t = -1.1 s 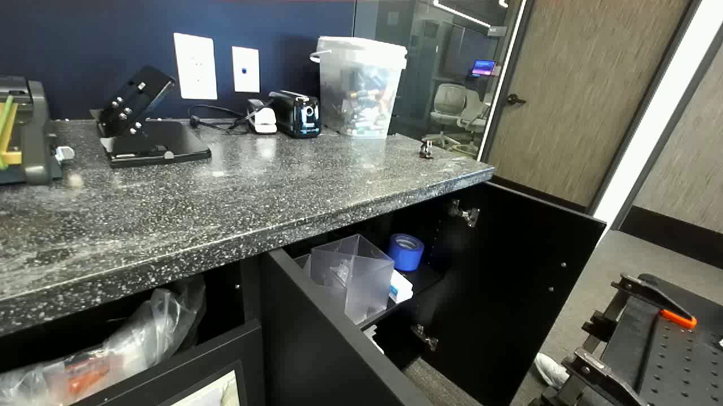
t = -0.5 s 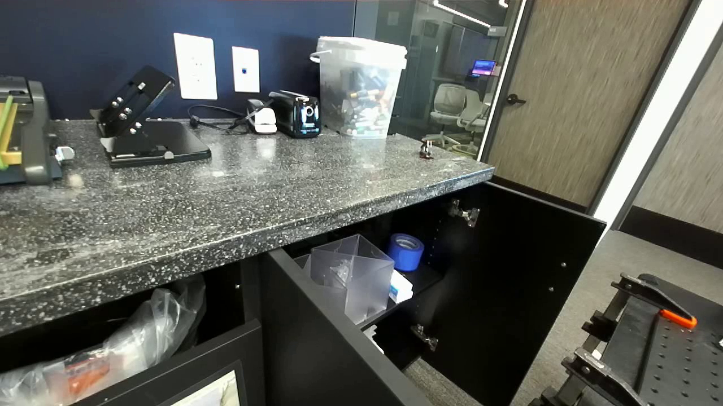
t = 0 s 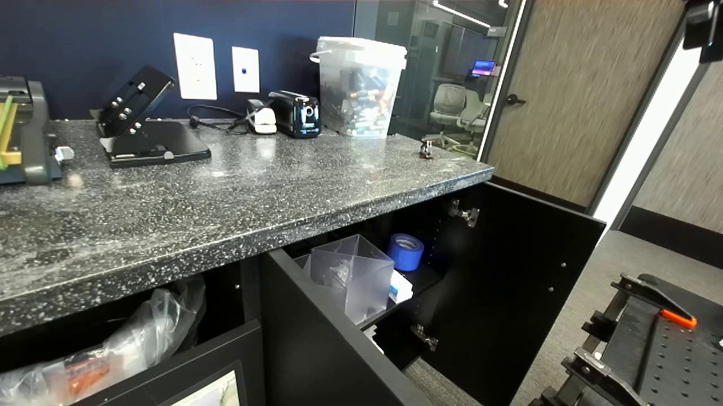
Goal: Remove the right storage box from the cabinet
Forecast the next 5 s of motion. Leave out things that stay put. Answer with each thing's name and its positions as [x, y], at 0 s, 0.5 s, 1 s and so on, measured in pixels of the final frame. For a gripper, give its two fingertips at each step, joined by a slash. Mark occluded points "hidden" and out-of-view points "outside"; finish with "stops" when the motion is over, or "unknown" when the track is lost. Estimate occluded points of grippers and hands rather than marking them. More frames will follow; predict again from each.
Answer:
gripper: [711, 60]/[696, 50] [623, 163]/[584, 168] [557, 241]/[512, 248] [513, 256]/[469, 261] [474, 291]/[431, 293] [453, 288]/[413, 285] [438, 275]/[403, 264] [415, 272]/[382, 260] [398, 277]/[369, 268] [392, 270]/[382, 267] [392, 268]/[388, 267]

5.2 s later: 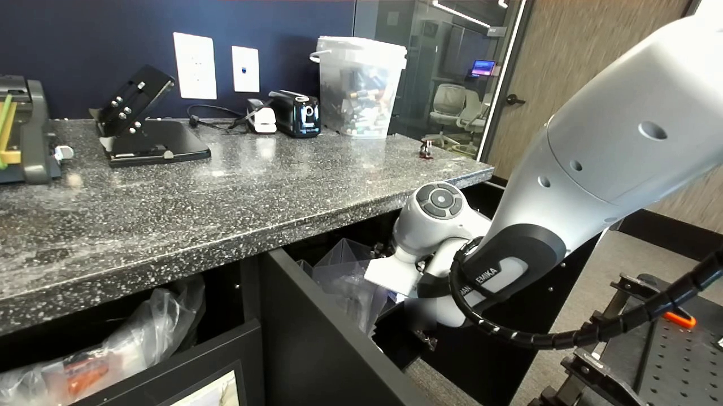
translucent plastic storage box: [350, 288] [373, 305] [396, 324] [421, 331] [439, 308] [439, 258] [399, 187] [366, 97] [375, 47] [376, 76] [346, 117]
gripper: [393, 269]/[390, 267] [416, 290]/[413, 289] [443, 310]/[439, 308] [466, 314]/[461, 311] [497, 285]/[492, 282] [496, 228]/[491, 224] [473, 170]/[468, 164] [445, 97]/[440, 92] [453, 25]/[449, 21] [463, 31]/[457, 28] [405, 100]/[400, 98]

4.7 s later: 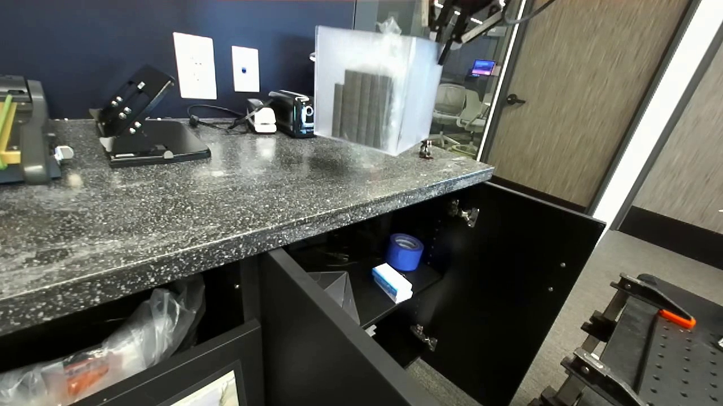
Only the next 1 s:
translucent plastic storage box: [376, 90] [322, 136] [293, 129]
gripper: [440, 64]/[435, 61] [378, 116]/[374, 114] [343, 87]/[324, 75]

